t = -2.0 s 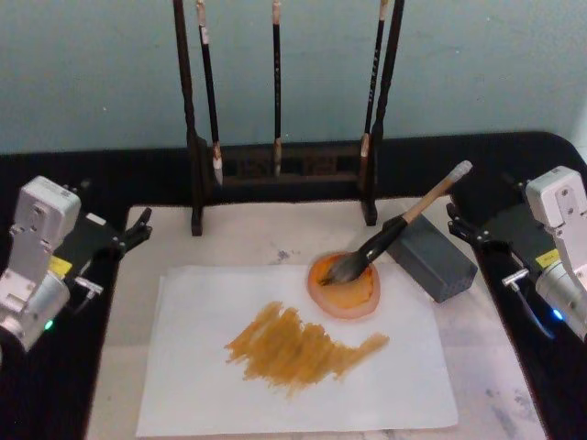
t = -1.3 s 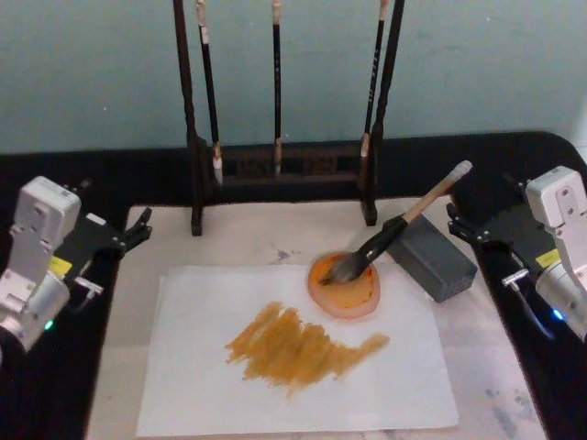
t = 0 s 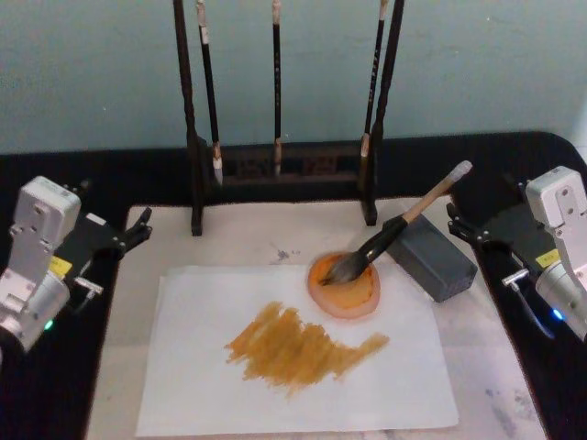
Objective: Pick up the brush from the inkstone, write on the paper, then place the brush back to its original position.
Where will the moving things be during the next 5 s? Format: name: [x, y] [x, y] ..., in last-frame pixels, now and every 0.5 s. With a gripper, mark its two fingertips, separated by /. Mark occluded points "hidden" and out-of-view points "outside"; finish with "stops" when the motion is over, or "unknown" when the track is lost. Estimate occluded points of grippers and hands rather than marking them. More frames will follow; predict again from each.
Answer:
robot's right gripper: [449, 204]/[503, 174] [452, 198]/[506, 173] [466, 199]/[507, 201] [490, 197]/[507, 226] [457, 182]/[473, 213] [433, 166]/[451, 194] [426, 159]/[445, 186] [426, 159]/[445, 185] [430, 164]/[441, 179] [435, 170]/[439, 175] [432, 161]/[436, 166]

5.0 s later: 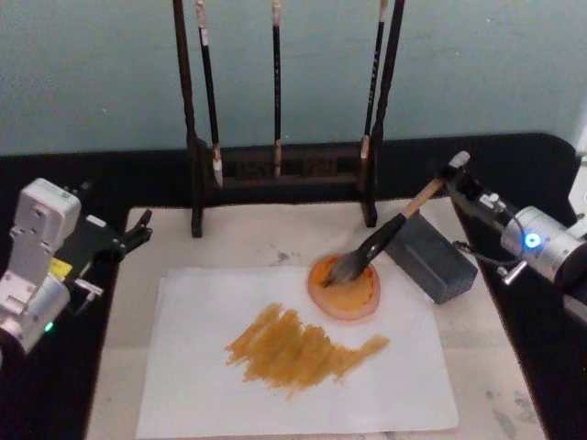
large calligraphy brush with wooden handle: [389, 228] [382, 198] [352, 189] [324, 223] [306, 277] [321, 271] [327, 253] [309, 265] [302, 277] [314, 264] [319, 245]
robot's right gripper: [432, 161]/[436, 166] [423, 113]/[427, 116] [368, 88]/[375, 87] [306, 137]/[312, 133] [291, 191]/[297, 186] [305, 191]/[312, 186] [311, 174]/[317, 169] [289, 185]/[295, 179] [284, 196]/[290, 191] [299, 187]/[305, 182] [313, 163]/[319, 159]

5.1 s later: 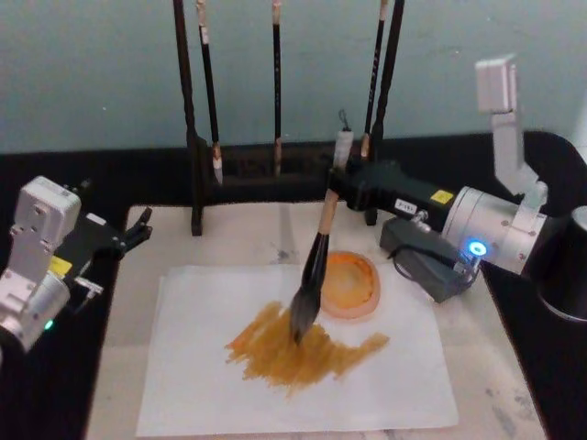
large calligraphy brush with wooden handle: [320, 241] [340, 214] [379, 192] [403, 203] [402, 222] [392, 231] [388, 229] stops
robot's right gripper: [315, 157]/[321, 153] [356, 123]/[361, 123] [425, 107]/[429, 110] [452, 137]/[455, 143] [450, 164]/[452, 170] [438, 170]/[440, 176] [431, 167]/[435, 172] [430, 168]/[433, 173] [429, 168]/[432, 174] [425, 164]/[434, 176] [420, 156]/[438, 183]

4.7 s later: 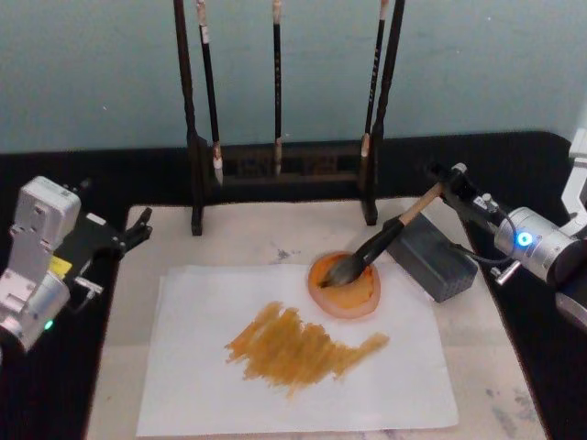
robot's right gripper: [422, 160]/[436, 179] [419, 155]/[440, 185] [432, 166]/[452, 198] [443, 150]/[482, 166] [404, 181]/[460, 167] [399, 204]/[456, 185] stops

